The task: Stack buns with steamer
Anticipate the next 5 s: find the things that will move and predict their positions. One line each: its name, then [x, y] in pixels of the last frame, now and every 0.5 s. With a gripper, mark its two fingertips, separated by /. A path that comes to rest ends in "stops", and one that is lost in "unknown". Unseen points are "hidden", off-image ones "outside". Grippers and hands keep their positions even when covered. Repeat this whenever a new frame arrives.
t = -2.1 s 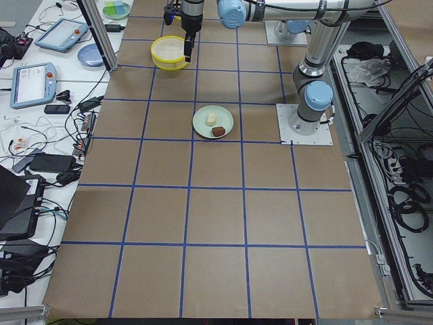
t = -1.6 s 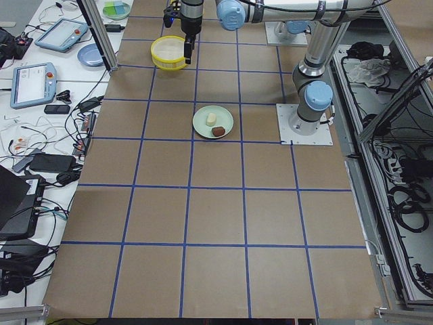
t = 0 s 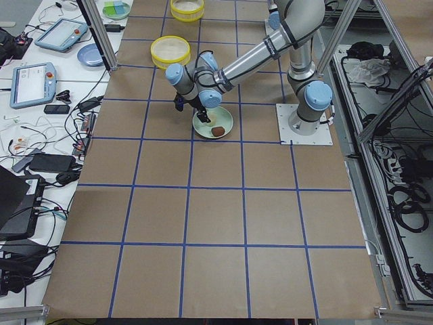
white bun: [211, 119] [211, 119] [203, 108] [189, 88] [175, 69] [167, 59] hidden hidden hidden hidden hidden
yellow steamer tier: [187, 9] [187, 9] [187, 8] [187, 7] [187, 6] [187, 4] [187, 1] [185, 3] [182, 5] [178, 15] [174, 25]
right gripper: [206, 123]/[208, 119] [208, 123]/[210, 118] [201, 112]/[202, 106] [187, 92]/[188, 87] [173, 72]/[174, 67] [167, 62]/[168, 57] [170, 62]/[171, 57] [167, 59]/[168, 54] [161, 56]/[163, 51] [167, 69]/[168, 64] [178, 89]/[179, 84]

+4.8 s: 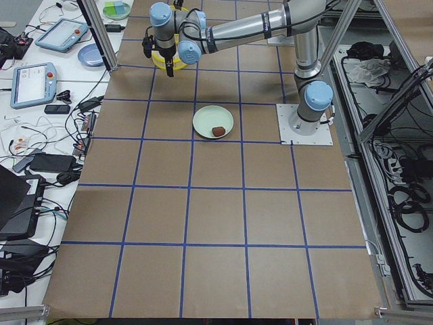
brown bun: [218, 131] [218, 131] [218, 131] [218, 131] [217, 131] [207, 119] [196, 106] [182, 72] [173, 51] hidden hidden
yellow steamer tier: [175, 20] [173, 31] [171, 40] [170, 40] stops
right gripper: [170, 77]/[170, 72] [191, 108]/[193, 104] [207, 131]/[211, 127] [212, 132]/[216, 128] [215, 134]/[220, 128] [205, 122]/[210, 117] [194, 109]/[199, 104] [180, 75]/[184, 71] [170, 52]/[175, 49] [169, 49]/[175, 45] [168, 48]/[174, 44]
left gripper: [178, 10]/[179, 7] [178, 23]/[178, 19] [177, 31]/[178, 28] [176, 32]/[177, 29] [175, 32]/[176, 29] [174, 31]/[175, 27] [173, 29]/[174, 25] outside outside outside outside

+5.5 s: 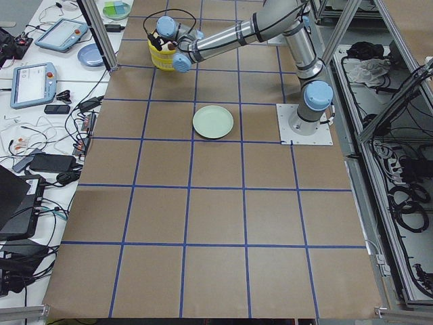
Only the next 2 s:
right gripper: [168, 47]/[174, 43] [167, 48]/[172, 44] [167, 49]/[170, 45] [176, 56]/[177, 52] [187, 65]/[187, 60]

